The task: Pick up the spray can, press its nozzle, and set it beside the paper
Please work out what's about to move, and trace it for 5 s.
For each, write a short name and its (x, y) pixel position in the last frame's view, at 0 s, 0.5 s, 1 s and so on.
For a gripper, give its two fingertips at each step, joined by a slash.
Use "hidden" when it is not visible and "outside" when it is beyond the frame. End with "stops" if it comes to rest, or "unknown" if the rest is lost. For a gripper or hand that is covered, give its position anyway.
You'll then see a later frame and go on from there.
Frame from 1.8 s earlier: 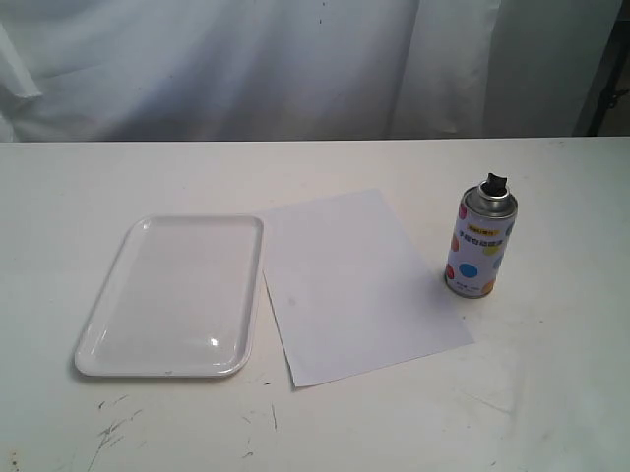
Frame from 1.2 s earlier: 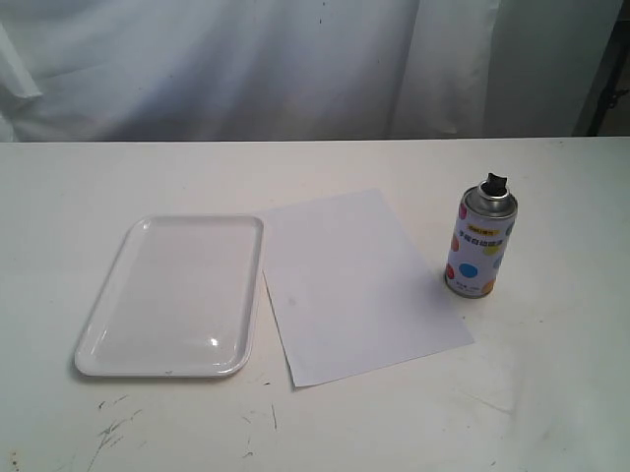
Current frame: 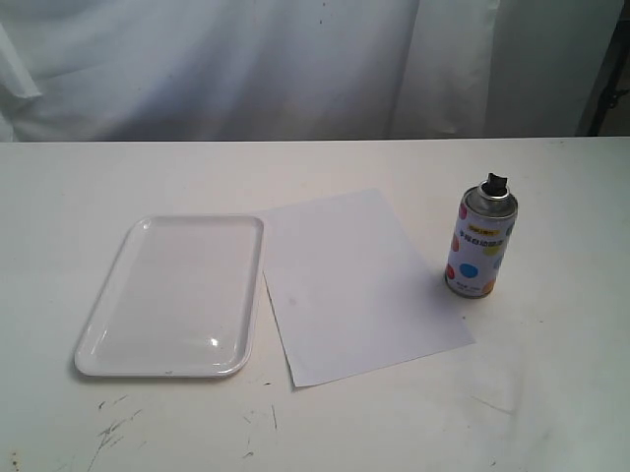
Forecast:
polka-dot spray can: (480, 239) (480, 239) (480, 239) (480, 239) (480, 239) (480, 239) (480, 239) (480, 239) (480, 239) (480, 239) (465, 217)
robot's right gripper: outside outside (593, 220)/(593, 220) (562, 257)/(562, 257) (502, 252)/(548, 245) (462, 255)/(523, 236) (454, 241)/(512, 224) (446, 236)/(498, 221) (448, 242)/(501, 228) (445, 247)/(496, 235) (450, 240)/(490, 230)

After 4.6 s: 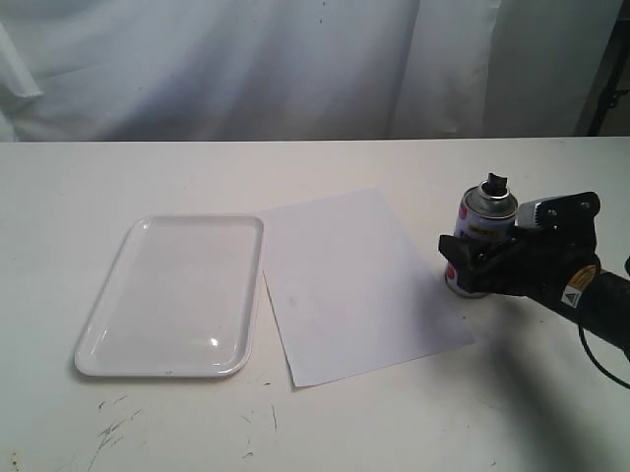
polka-dot spray can: (480, 239) (461, 212) (441, 185) (423, 180) (405, 179) (406, 182) (408, 184) (407, 171) (402, 197) (393, 210) (392, 210)
robot's right gripper: (446, 244)/(494, 232) (450, 238)/(491, 229) (419, 188)/(463, 172) (389, 198)/(431, 172) (383, 199)/(415, 159) (397, 209)/(413, 159) (393, 208)/(418, 163) (387, 191)/(415, 146) (399, 215)/(407, 164) (398, 227)/(398, 177) (399, 227)/(399, 177)

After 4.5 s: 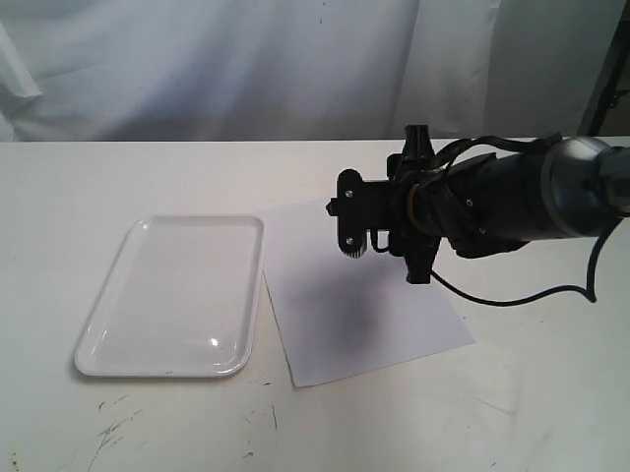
polka-dot spray can: (393, 210) (392, 210) (391, 210) (390, 209) (393, 208) (393, 208) (394, 210) (394, 217) (385, 221) stops
robot's left gripper: outside outside outside outside outside (19, 212)/(19, 212) (66, 151)/(66, 151) (167, 165)/(167, 165) (230, 180)/(230, 180) (278, 182)/(278, 182) (303, 199)/(303, 199)
robot's right gripper: (398, 227)/(398, 177) (399, 227)/(399, 177) (398, 228)/(400, 178) (393, 230)/(396, 180) (395, 228)/(401, 178) (395, 230)/(402, 180) (396, 230)/(402, 180) (403, 239)/(409, 190) (387, 242)/(399, 194) stops

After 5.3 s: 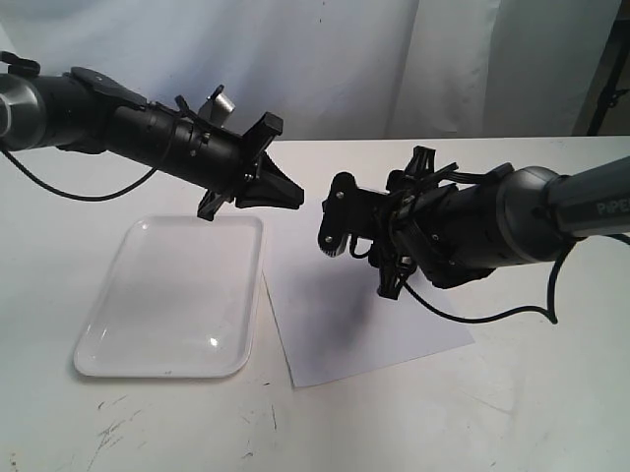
polka-dot spray can: (385, 221) (385, 221) (385, 221) (385, 221) (385, 221) (386, 219) (389, 214) (393, 209) (375, 183) (336, 184) (304, 185)
robot's left gripper: (305, 201)/(305, 201) (316, 209)/(316, 209) (318, 211)/(318, 211) (319, 204)/(319, 204) (327, 209)/(327, 209) (327, 209)/(327, 209) (321, 216)/(321, 216) (251, 163)/(251, 163) (95, 137)/(95, 137) outside outside
robot's right gripper: (387, 241)/(399, 194) (386, 241)/(399, 194) (386, 241)/(399, 194) (386, 241)/(399, 194) (386, 242)/(398, 194) (386, 242)/(398, 194) (385, 242)/(397, 195) (392, 228)/(412, 182) (358, 193)/(394, 153) (308, 205)/(342, 164) (278, 206)/(314, 168)

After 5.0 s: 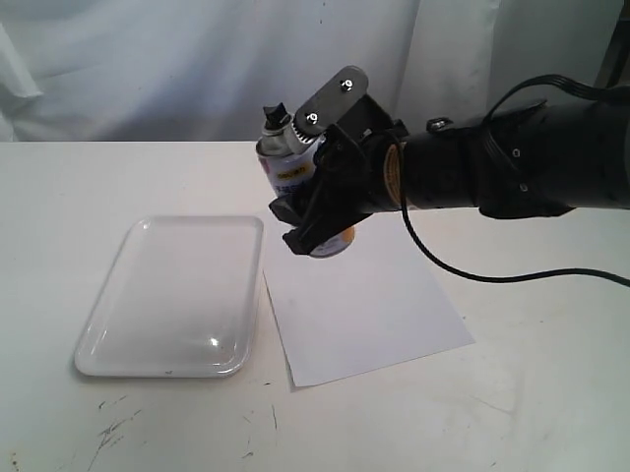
polka-dot spray can: (304, 185) (252, 159) (241, 160) (228, 162) (212, 183) (200, 228) (203, 232) stops
robot's right gripper: (278, 206)/(314, 168) (222, 179)/(263, 145) (206, 171)/(247, 137) (193, 187)/(232, 154) (169, 202)/(205, 170) (176, 245)/(208, 214) (177, 252)/(209, 221) (161, 199)/(209, 173) (194, 73)/(196, 73) (272, 105)/(272, 105) (355, 89)/(355, 89)

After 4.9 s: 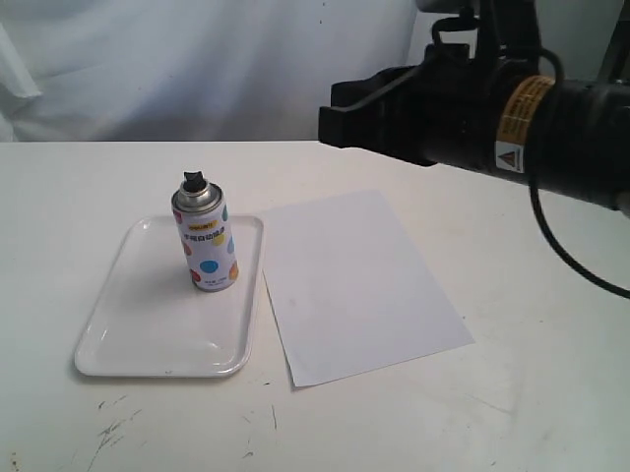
robot's right gripper: (344, 96)/(344, 96) (446, 102)/(446, 102) (621, 54)/(621, 54) outside outside outside outside outside outside outside outside

